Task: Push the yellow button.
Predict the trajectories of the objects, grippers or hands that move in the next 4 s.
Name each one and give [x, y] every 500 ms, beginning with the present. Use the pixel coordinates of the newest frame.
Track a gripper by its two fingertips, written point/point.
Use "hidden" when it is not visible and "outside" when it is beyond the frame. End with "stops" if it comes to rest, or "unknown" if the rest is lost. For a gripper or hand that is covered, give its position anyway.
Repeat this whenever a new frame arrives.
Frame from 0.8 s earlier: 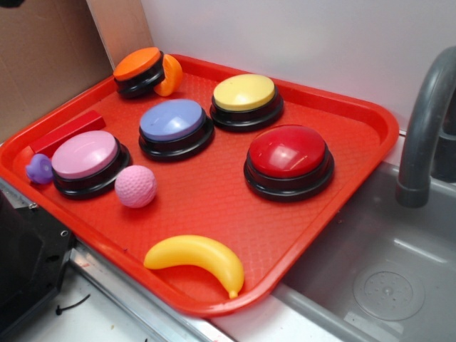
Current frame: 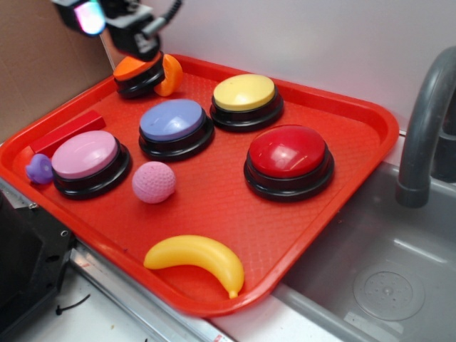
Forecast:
robot's right gripper: [96, 35]/[139, 52] [127, 38]/[171, 56] [177, 58]/[220, 77] [219, 80]/[259, 96] [236, 85]/[274, 103] [217, 72]/[256, 92] [191, 45]/[234, 64] [176, 34]/[223, 50] [166, 35]/[215, 52]

